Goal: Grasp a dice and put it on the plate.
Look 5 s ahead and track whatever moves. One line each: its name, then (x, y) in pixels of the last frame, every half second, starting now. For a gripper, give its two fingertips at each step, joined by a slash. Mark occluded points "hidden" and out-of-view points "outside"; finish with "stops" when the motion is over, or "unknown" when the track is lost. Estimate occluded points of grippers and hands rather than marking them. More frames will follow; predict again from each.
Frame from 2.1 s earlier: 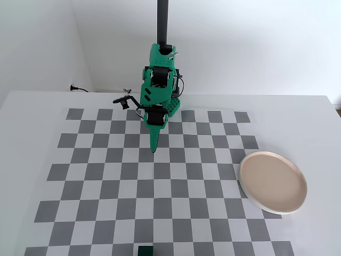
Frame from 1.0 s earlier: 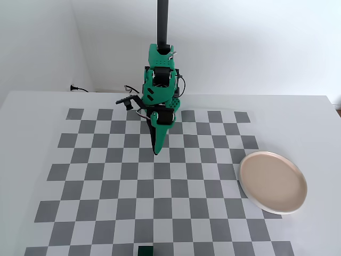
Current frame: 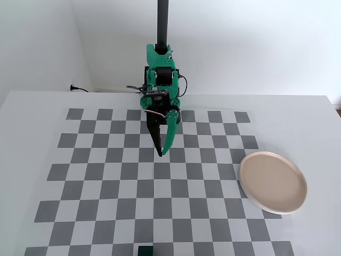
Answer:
dark green cube: (145, 252) (145, 252) (145, 252) (145, 252) (145, 252) (145, 252) (145, 252) (142, 253) (155, 251) (188, 233) (226, 207)
gripper: (161, 157)/(161, 157) (159, 158)/(171, 158) (152, 164)/(175, 165) (142, 188)/(169, 192) (138, 219)/(166, 223) (135, 245)/(163, 250) (136, 255)/outside outside outside (200, 242)/(213, 239) (242, 200)/(252, 195)

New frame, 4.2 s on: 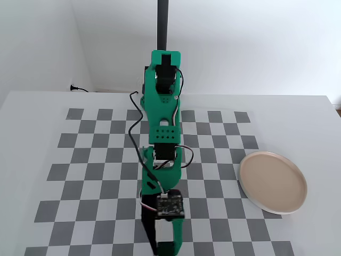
dark green cube: (166, 250) (204, 223) (241, 196) (271, 174) (274, 181) (278, 178) stops
gripper: (155, 255)/(169, 255) (223, 226)/(236, 222) (252, 192)/(261, 186) (265, 181)/(272, 174) (269, 187)/(274, 181) (270, 184)/(280, 172) (280, 160)/(289, 150) (246, 147)/(246, 147) (210, 152)/(210, 152) (184, 151)/(184, 151) (177, 153)/(177, 153)

